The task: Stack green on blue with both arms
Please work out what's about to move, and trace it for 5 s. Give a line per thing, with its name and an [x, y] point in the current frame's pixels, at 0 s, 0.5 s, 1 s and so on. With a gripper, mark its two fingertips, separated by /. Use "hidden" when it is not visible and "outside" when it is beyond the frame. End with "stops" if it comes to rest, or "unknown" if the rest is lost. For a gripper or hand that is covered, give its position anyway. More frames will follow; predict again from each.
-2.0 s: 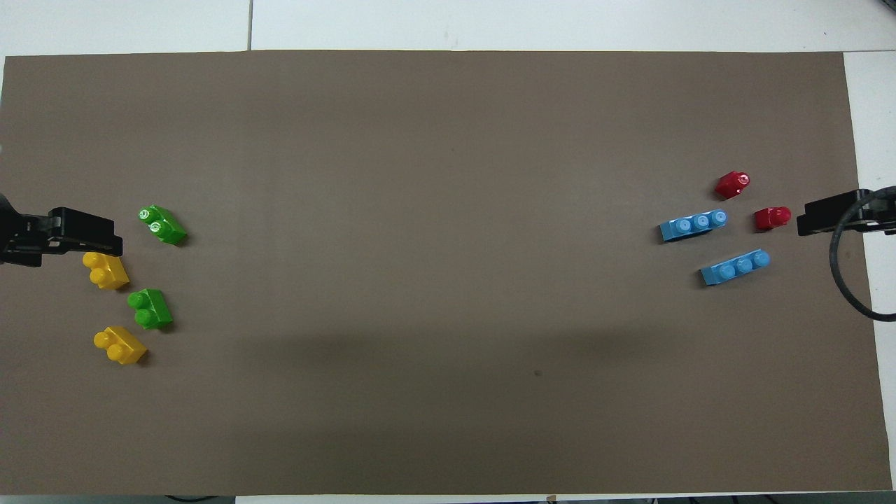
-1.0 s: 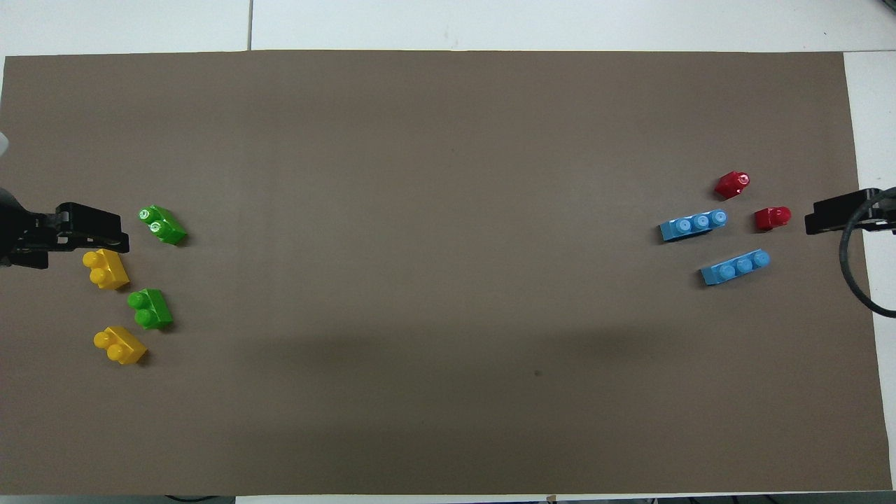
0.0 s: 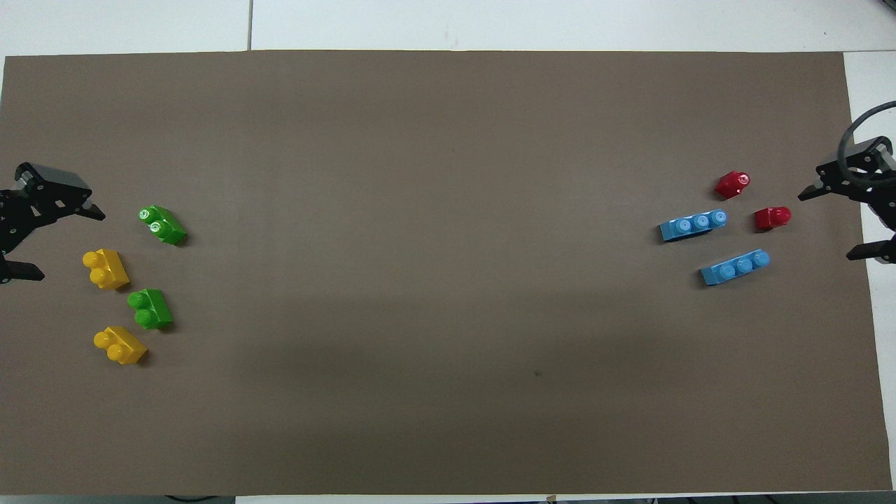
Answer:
long blue brick: [693, 225] [693, 225] [693, 225] [693, 225] [693, 225] [693, 225] [693, 225] [693, 226] [680, 215] [636, 185] [567, 176]
robot's left gripper: [91, 213]/[36, 269] [98, 213]/[51, 267] [115, 207]/[74, 259] [123, 189]/[92, 239] [144, 185]/[116, 231] [159, 193]/[130, 236] [167, 201]/[137, 239] [164, 207]/[132, 239] [164, 203]/[132, 235] [167, 206]/[140, 234] [163, 214]/[151, 226]
robot's right gripper: [854, 249]/[808, 195] [814, 247]/[787, 190] [768, 228]/[752, 177] [754, 232]/[738, 184] [732, 228]/[717, 183] [716, 240]/[700, 197] [724, 245]/[707, 203] [719, 240]/[708, 211] [708, 222]/[701, 205] [662, 183]/[656, 165] [584, 181]/[581, 161]

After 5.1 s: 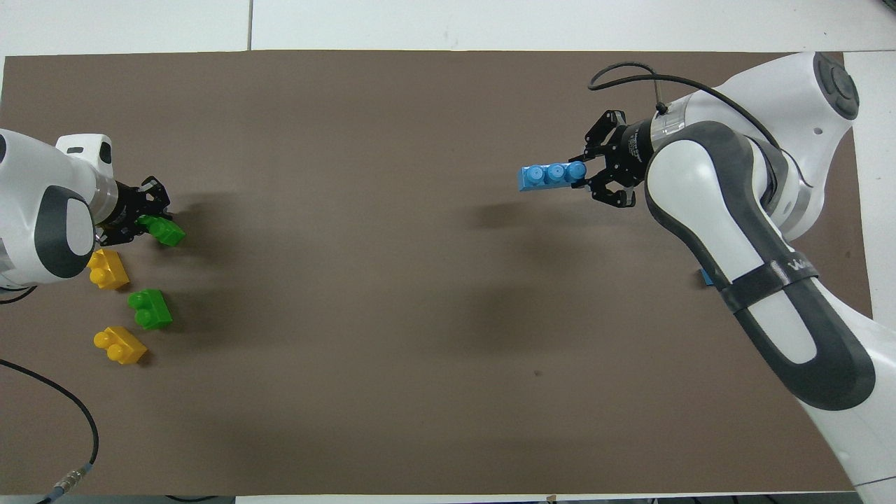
green two-stud brick: [162, 230] [165, 229] [197, 209] [307, 224] [367, 237] [402, 241] hidden hidden hidden hidden hidden
long blue brick: [553, 175] [514, 177] [456, 218] [452, 229] stops
robot's left gripper: [163, 214]/[151, 226] [166, 206]/[155, 220] [182, 195]/[176, 215] [300, 214]/[300, 234] [373, 231]/[376, 252] [404, 236]/[407, 255] [430, 232]/[433, 251] [435, 224]/[438, 242] stops
robot's right gripper: [576, 183]/[574, 163] [502, 201]/[502, 181] [477, 227]/[476, 208] [474, 238]/[474, 220] stops

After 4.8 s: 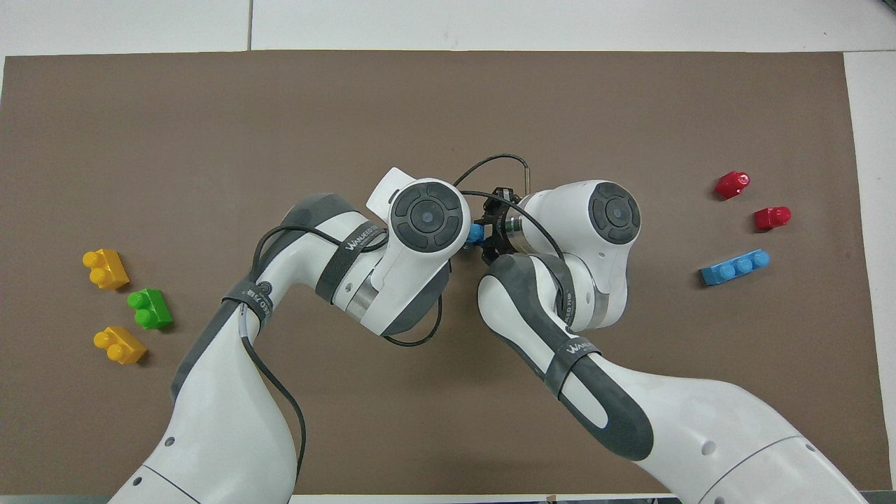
robot's left gripper: [434, 218]/[437, 236] [433, 218]/[436, 236] [434, 218]/[436, 236] [427, 206]/[431, 254] [421, 204]/[425, 253] [379, 183]/[386, 237] [330, 172]/[336, 231] [269, 167]/[264, 228] [169, 170]/[148, 235] [94, 202]/[38, 252] [88, 235]/[12, 248]
robot's right gripper: [478, 241]/[479, 223] [478, 240]/[479, 223] [478, 241]/[478, 223] [478, 240]/[479, 222] [480, 238]/[481, 220] [481, 244]/[483, 209] [482, 246]/[484, 206] [496, 238]/[500, 198] [527, 234]/[525, 182] [617, 217]/[598, 163] [698, 209]/[661, 159]

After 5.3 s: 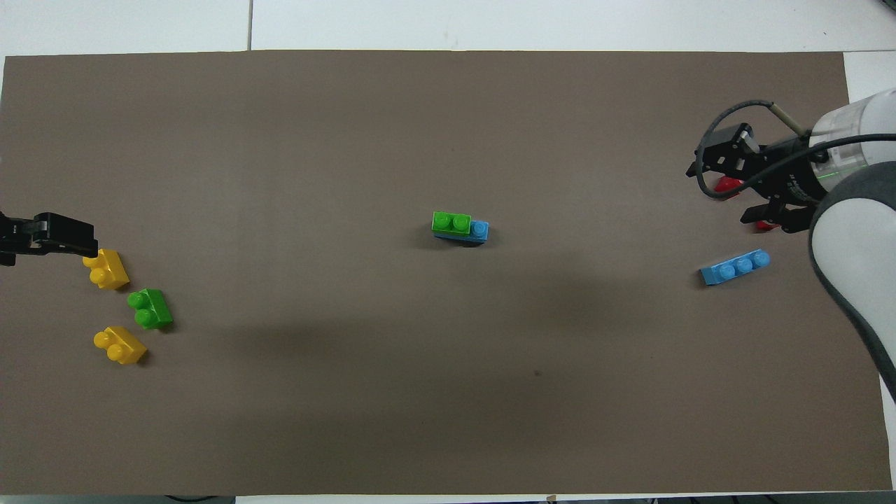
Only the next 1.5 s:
robot's left gripper: [88, 248]/[11, 256] [101, 259]/[27, 267] [101, 255]/[27, 264] [102, 247]/[28, 255]
robot's right gripper: [744, 213]/[693, 171] [806, 221]/[742, 196] [833, 239]/[764, 217] [852, 235]/[779, 219]

